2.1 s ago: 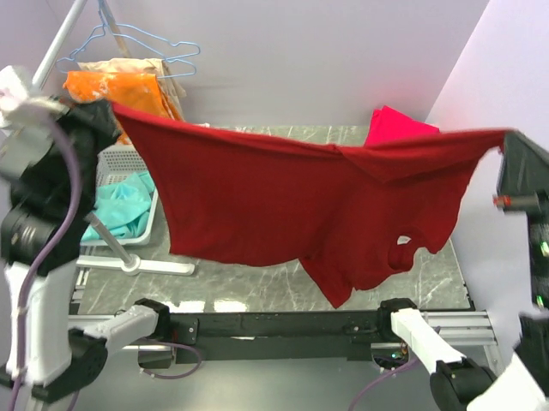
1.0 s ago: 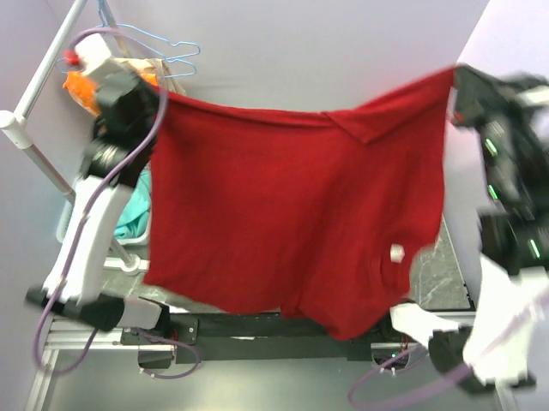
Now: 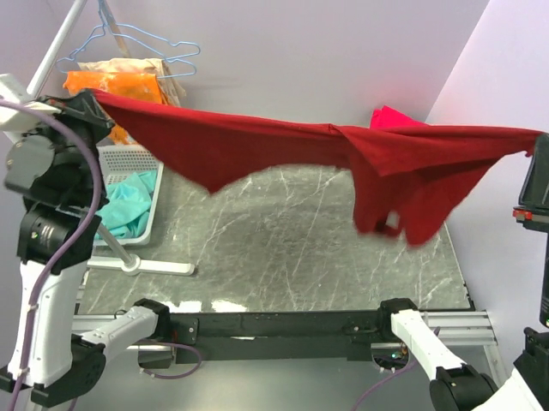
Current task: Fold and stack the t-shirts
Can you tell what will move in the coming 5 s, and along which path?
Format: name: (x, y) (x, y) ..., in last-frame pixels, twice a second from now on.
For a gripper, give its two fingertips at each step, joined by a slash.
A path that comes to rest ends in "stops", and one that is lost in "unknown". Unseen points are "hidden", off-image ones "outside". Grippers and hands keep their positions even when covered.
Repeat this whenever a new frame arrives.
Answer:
dark red t-shirt: (330, 158) (298, 201) (291, 216) (287, 203) (285, 196) stops
robot's left gripper: (87, 87)/(87, 87) (93, 64)/(93, 64) (193, 146)/(193, 146) (194, 139)/(215, 132) (181, 140)/(205, 131) (188, 195)/(214, 189) (177, 232)/(195, 220) (177, 235)/(189, 226) (177, 239)/(183, 234) (178, 237)/(178, 237) (177, 214)/(177, 214)
robot's right gripper: (546, 122)/(546, 122) (531, 97)/(531, 97) (368, 128)/(368, 128) (347, 94)/(357, 98) (357, 107)/(376, 115) (343, 180)/(361, 189) (333, 225)/(350, 233) (333, 229)/(351, 236) (333, 228)/(352, 235) (338, 229)/(356, 237) (340, 268)/(355, 274)

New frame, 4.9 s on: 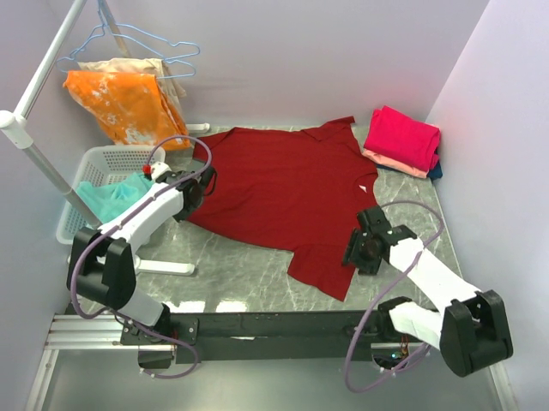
dark red t-shirt: (287, 194) (287, 194) (287, 194) (287, 194) (287, 189) (287, 193) (286, 194) (285, 182) stops
robot's left gripper: (177, 214)/(177, 214) (177, 215)/(177, 215) (178, 216)/(178, 216) (177, 215)/(177, 215) (174, 221)/(174, 221) (178, 234)/(178, 234) (180, 222)/(180, 222) (180, 200)/(180, 200) (187, 190)/(187, 190) (182, 188)/(191, 183) (172, 193)/(192, 183)
robot's right gripper: (342, 265)/(357, 272) (336, 287)/(347, 292) (334, 290)/(346, 296) (341, 291)/(341, 291) (360, 252)/(360, 252) (374, 257)/(374, 257) (365, 238)/(365, 238) (372, 199)/(372, 199) (364, 179)/(364, 179) (355, 170)/(359, 173) (347, 147)/(355, 153)

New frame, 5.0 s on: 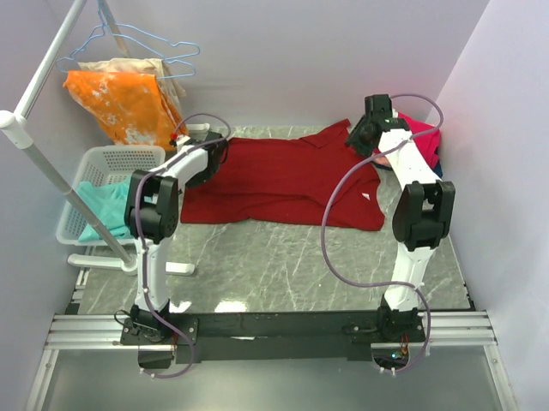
dark red t-shirt: (286, 180) (286, 180) (286, 180) (285, 181) (285, 185) (287, 190) (302, 200) stops
robot's left gripper: (172, 193)/(192, 183) (176, 214)/(200, 205) (174, 223)/(197, 213) (170, 225)/(193, 217) (160, 228)/(182, 224) (161, 229)/(186, 227) (165, 209)/(193, 202) (168, 210)/(196, 203) (171, 212)/(199, 205) stops
robot's right gripper: (347, 148)/(355, 153) (349, 201)/(359, 205) (352, 216)/(362, 220) (353, 223)/(363, 226) (357, 225)/(368, 228) (362, 232)/(372, 236) (381, 244)/(391, 249) (387, 222)/(399, 231) (351, 230)/(357, 234) (346, 225)/(353, 229) (348, 227)/(355, 231)

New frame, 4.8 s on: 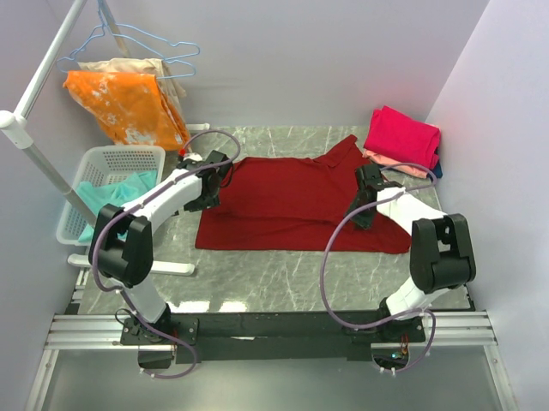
dark red t-shirt: (305, 203) (305, 203) (304, 203) (304, 203) (304, 203) (304, 203) (304, 203) (304, 203) (304, 203) (301, 208) (300, 215)
robot's left gripper: (173, 213)/(201, 207) (174, 213)/(202, 208) (174, 213)/(202, 208) (175, 211)/(202, 206) (175, 212)/(202, 207) (174, 211)/(202, 206) (174, 210)/(202, 205) (185, 227)/(213, 223) (187, 236)/(214, 231) (178, 240)/(205, 236) (179, 262)/(207, 255)
robot's right gripper: (347, 223)/(354, 227) (350, 233)/(352, 234) (348, 214)/(348, 214) (345, 210)/(349, 212) (345, 213)/(345, 213) (331, 186)/(331, 186) (323, 187)/(332, 190) (344, 214)/(353, 218) (351, 240)/(362, 244) (351, 241)/(361, 246) (353, 253)/(364, 259)

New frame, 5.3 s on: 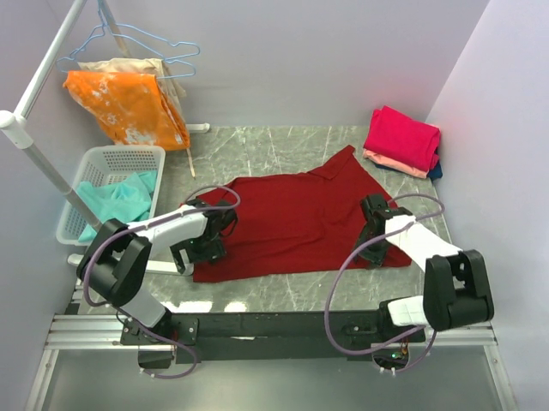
robot's left gripper: (182, 272)/(209, 263) (187, 221)/(210, 207) (201, 212)/(216, 203) (203, 209)/(217, 201) (204, 207)/(217, 199) (206, 205)/(214, 201) (209, 205)/(211, 203) (208, 200)/(208, 200) (207, 190)/(207, 190) (209, 190)/(209, 190) (209, 185)/(209, 185)
robot's right gripper: (356, 261)/(367, 267) (360, 208)/(371, 215) (352, 210)/(363, 217) (349, 213)/(360, 219) (346, 214)/(356, 219) (347, 216)/(356, 221) (348, 216)/(356, 221) (347, 213)/(356, 218) (343, 159)/(353, 165) (345, 153)/(352, 158) (350, 137)/(357, 144)

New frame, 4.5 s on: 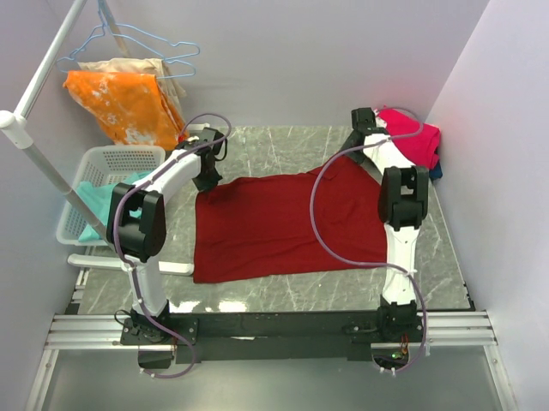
robot's left gripper: (208, 190)/(208, 190) (209, 185)/(209, 185) (210, 185)/(210, 185) (210, 179)/(210, 179) (210, 178)/(210, 178) (208, 178)/(208, 178) (208, 178)/(208, 178) (208, 177)/(208, 177) (205, 174)/(205, 174) stops
robot's right gripper: (345, 155)/(352, 160) (348, 136)/(356, 143) (351, 141)/(358, 148) (351, 146)/(357, 152) (350, 149)/(354, 154) (351, 153)/(352, 154) (351, 154)/(351, 154) (352, 146)/(352, 146) (354, 182)/(354, 182) (335, 170)/(338, 172) (331, 160)/(334, 162)

